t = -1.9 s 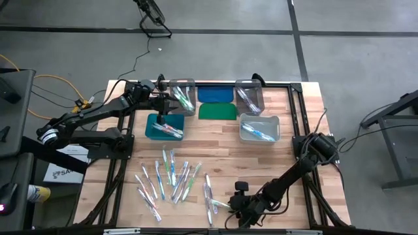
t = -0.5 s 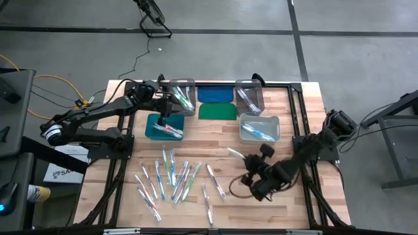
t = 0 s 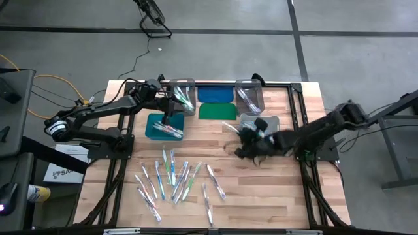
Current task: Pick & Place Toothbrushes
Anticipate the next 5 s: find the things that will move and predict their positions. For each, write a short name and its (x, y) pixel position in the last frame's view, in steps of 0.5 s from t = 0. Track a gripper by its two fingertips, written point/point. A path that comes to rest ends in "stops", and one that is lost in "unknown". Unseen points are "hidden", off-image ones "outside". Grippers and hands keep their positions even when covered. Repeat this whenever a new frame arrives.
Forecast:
green wrapped toothbrush: (235, 130) (219, 106) (210, 102) (205, 104) (200, 104) (197, 103) (193, 95) (189, 95) (185, 96) stops
robot's left gripper: (186, 105)/(185, 110) (190, 97)/(190, 104) (198, 98)/(198, 104) (201, 99)/(200, 106) (202, 102)/(201, 108) (202, 105)/(201, 105) (196, 93)/(196, 94) (187, 90)/(187, 90) (185, 89)/(184, 93) (186, 88)/(184, 95) (187, 86)/(184, 97)
robot's right gripper: (238, 131)/(238, 131) (220, 107)/(221, 107) (208, 103)/(208, 103) (205, 104)/(205, 104) (202, 106)/(202, 105) (201, 109)/(202, 106) (208, 117)/(211, 108) (213, 124)/(216, 114) (213, 124)/(216, 114) (214, 125)/(217, 116) (214, 129)/(217, 119)

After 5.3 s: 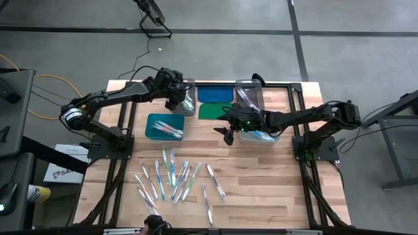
robot's left gripper: (187, 85)/(184, 96) (188, 92)/(185, 103) (187, 108)/(186, 109) (183, 118)/(183, 118) (180, 116)/(180, 116) stops
robot's right gripper: (214, 129)/(217, 119) (215, 132)/(218, 122) (215, 132)/(218, 123) (218, 146)/(221, 138) (221, 156)/(224, 146) (219, 178)/(221, 167) (211, 187)/(214, 176) (211, 186)/(215, 175) (213, 182)/(217, 171) (217, 179)/(222, 169) (220, 176)/(222, 172)

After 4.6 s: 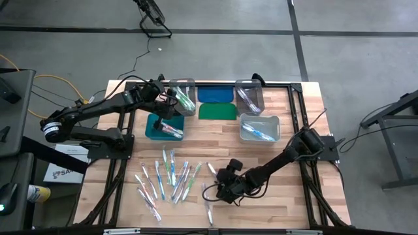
purple wrapped toothbrush: (217, 180) (220, 175) (224, 170) (227, 164) (235, 140) (242, 116) (247, 97) stops
robot's left gripper: (181, 115)/(181, 115) (181, 115)/(181, 115) (180, 115)/(180, 115) (180, 116)/(180, 116) (179, 117)/(179, 117) (179, 117)/(179, 117) (181, 114)/(181, 114) (182, 114)/(182, 114) (181, 114)/(181, 114) (180, 115)/(180, 115) (175, 123)/(175, 123)
robot's right gripper: (218, 178)/(222, 169) (220, 175)/(221, 173) (221, 176)/(221, 175) (228, 164)/(228, 164) (245, 132)/(245, 132) (253, 111)/(253, 111) (251, 95)/(251, 95) (249, 96)/(250, 96) (249, 95)/(251, 94) (248, 93)/(254, 90) (250, 106)/(255, 101)

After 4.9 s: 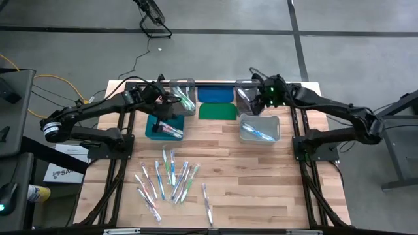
robot's left gripper: (177, 120)/(177, 120) (172, 137)/(172, 137) (175, 154)/(175, 154) (174, 157)/(174, 157) (182, 160)/(182, 160) (194, 173)/(189, 176) (195, 192)/(194, 192) (199, 196)/(199, 196) (208, 190)/(208, 190) (217, 172)/(217, 172) (196, 164)/(196, 164)
robot's right gripper: (249, 102)/(255, 97) (250, 123)/(255, 117) (252, 148)/(256, 141) (248, 168)/(250, 159) (241, 186)/(243, 178) (246, 192)/(247, 184) (247, 192)/(248, 184) (246, 192)/(247, 183) (246, 192)/(247, 183) (245, 190)/(246, 181) (229, 197)/(226, 187)

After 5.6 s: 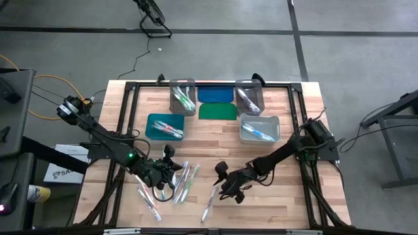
purple wrapped toothbrush: (210, 203) (210, 200) (208, 193) (218, 179) (237, 153) (250, 118) (251, 99) (248, 98) stops
robot's left gripper: (183, 167)/(183, 167) (182, 167)/(182, 167) (181, 163)/(181, 163) (176, 146)/(175, 150) (164, 130)/(166, 137) (163, 120)/(165, 128) (163, 118)/(165, 126) (164, 119)/(165, 127) (164, 121)/(166, 129) (164, 121)/(166, 129) (167, 126)/(168, 134)
robot's right gripper: (219, 193)/(215, 185) (217, 189)/(214, 183) (216, 187)/(215, 186) (232, 180)/(232, 179) (250, 163)/(251, 163) (266, 124)/(267, 124) (262, 100)/(262, 100) (257, 104)/(258, 103) (254, 105)/(260, 102) (257, 103)/(264, 101) (260, 108)/(266, 104)

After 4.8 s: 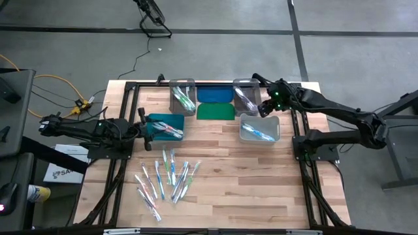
blue wrapped toothbrush: (160, 180) (160, 180) (160, 180) (160, 180) (160, 180) (170, 183) (201, 150) (218, 121) (226, 110) stops
robot's left gripper: (165, 121)/(166, 130) (170, 142)/(168, 150) (167, 160)/(162, 167) (163, 167)/(157, 173) (161, 171)/(155, 174) (165, 174)/(165, 175) (195, 140)/(195, 140) (218, 110)/(218, 110) (226, 109)/(226, 110) stops
robot's right gripper: (261, 105)/(267, 101) (262, 116)/(267, 111) (263, 119)/(267, 113) (263, 119)/(267, 113) (263, 119)/(267, 113) (265, 122)/(269, 116) (255, 127)/(257, 120) (241, 121)/(243, 112) (233, 116)/(236, 107) (223, 116)/(225, 107) (225, 113)/(226, 109)

